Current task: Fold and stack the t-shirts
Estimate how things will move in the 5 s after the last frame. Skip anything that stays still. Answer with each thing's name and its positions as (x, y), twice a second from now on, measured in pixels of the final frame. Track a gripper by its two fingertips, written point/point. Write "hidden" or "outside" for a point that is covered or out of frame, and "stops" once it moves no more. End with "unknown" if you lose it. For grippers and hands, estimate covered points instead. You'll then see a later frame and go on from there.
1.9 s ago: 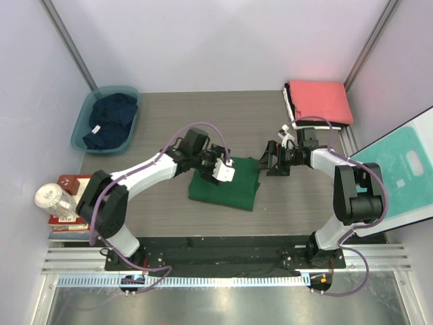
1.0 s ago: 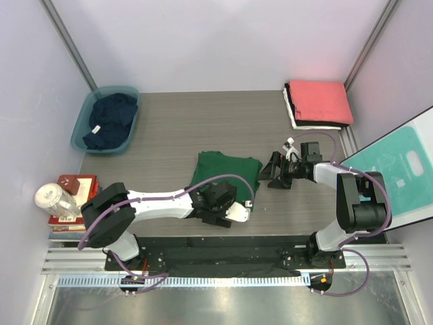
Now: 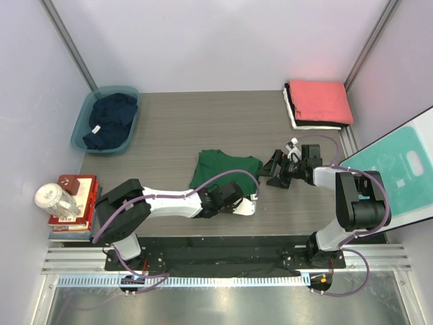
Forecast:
folded green t-shirt: (225, 176) (232, 168) (231, 163) (232, 161) (236, 155) (241, 148) (247, 128) (258, 121) (277, 105) (292, 94) (288, 84)
robot's left gripper: (220, 197)/(220, 197) (230, 187)/(230, 187) (229, 181)/(229, 182) (230, 179)/(230, 179) (229, 177)/(229, 178) (211, 167)/(216, 189) (202, 150)/(209, 172) (196, 144)/(203, 166) stops
robot's right gripper: (257, 174)/(267, 182) (255, 166)/(264, 176) (253, 162)/(261, 172) (247, 162)/(254, 170) (248, 167)/(249, 168) (253, 148)/(254, 148) (258, 117)/(258, 116) (272, 112)/(272, 112) (290, 93)/(291, 92) (306, 79)/(307, 78) (298, 66)/(299, 65)

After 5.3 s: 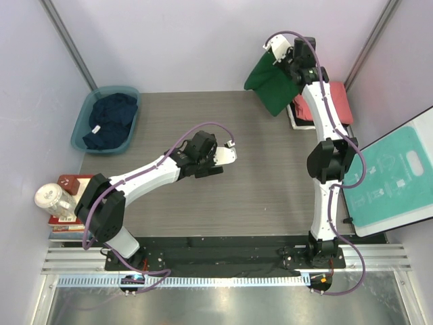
folded green t-shirt: (275, 83) (290, 80) (299, 81) (300, 85) (312, 93) (321, 98) (324, 99) (326, 99) (323, 99) stops
robot's left gripper: (198, 145)/(204, 166) (198, 145)/(204, 166) (199, 145)/(204, 167) (199, 146)/(204, 168) (198, 146)/(203, 168) (196, 147)/(201, 169) (195, 145)/(200, 168) (196, 143)/(201, 165) (191, 122)/(203, 145) (141, 108)/(168, 115) (141, 118)/(168, 124)
robot's right gripper: (289, 65)/(290, 64) (304, 58)/(305, 58) (308, 63)/(309, 62) (312, 67)/(313, 67) (332, 79)/(332, 78) (335, 96)/(348, 85) (333, 86)/(338, 82) (314, 103)/(314, 103) (316, 86)/(338, 74) (319, 118)/(349, 116) (323, 123)/(352, 127)

